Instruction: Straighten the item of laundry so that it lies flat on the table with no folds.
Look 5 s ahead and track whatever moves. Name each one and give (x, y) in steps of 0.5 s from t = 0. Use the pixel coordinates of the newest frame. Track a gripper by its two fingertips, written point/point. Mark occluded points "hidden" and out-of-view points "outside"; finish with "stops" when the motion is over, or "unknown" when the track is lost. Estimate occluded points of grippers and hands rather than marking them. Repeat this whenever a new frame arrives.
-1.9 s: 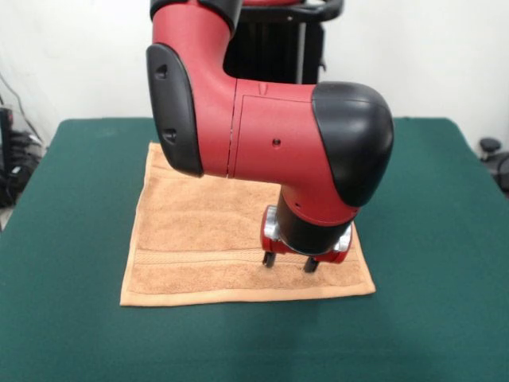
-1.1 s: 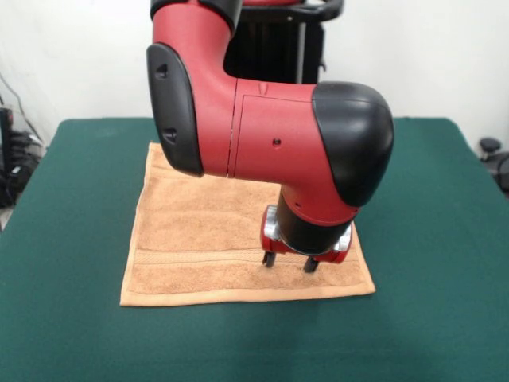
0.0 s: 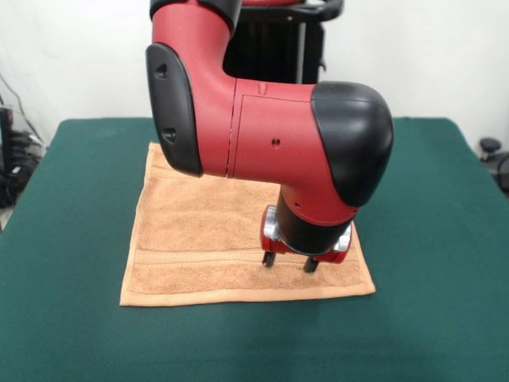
orange towel: (243, 223) (243, 224) (243, 224) (243, 228) (243, 229) (243, 229) (243, 230) (244, 232) (244, 236) stops
gripper: (305, 271)/(275, 265) (305, 272)/(275, 265) (305, 272)/(275, 265) (304, 277)/(273, 270) (303, 281)/(272, 274) (303, 281)/(272, 274) (303, 282)/(272, 275) (302, 285)/(271, 278) (299, 290)/(268, 283) (298, 293)/(266, 286) (306, 280)/(272, 272)

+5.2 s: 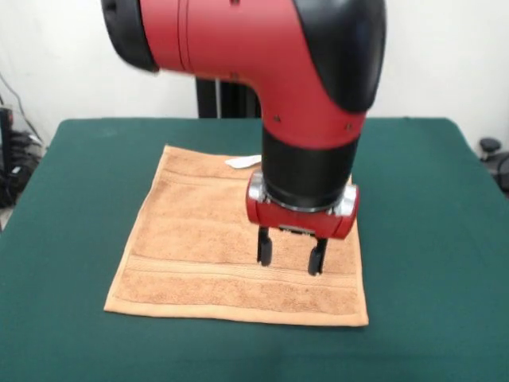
gripper: (310, 273)/(273, 265) (315, 245)/(274, 237) (264, 195)/(223, 185) (223, 145)/(182, 135) (217, 126)/(175, 116) (222, 128)/(182, 117) (220, 111)/(182, 101) (205, 106)/(168, 95) (201, 109)/(165, 98) (201, 110)/(166, 100) (197, 113)/(162, 101)

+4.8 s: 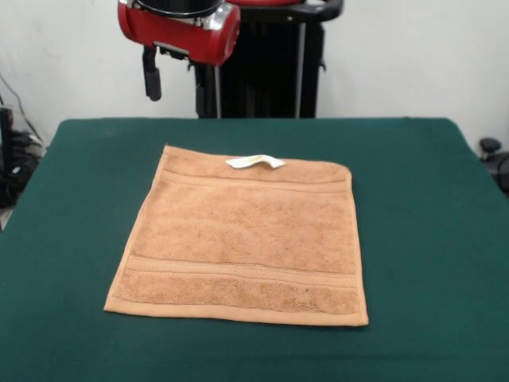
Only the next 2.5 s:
gripper: (199, 112)/(164, 100) (193, 115)/(158, 103) (190, 118)/(155, 106) (192, 121)/(157, 109) (193, 121)/(157, 109) (191, 125)/(155, 113)

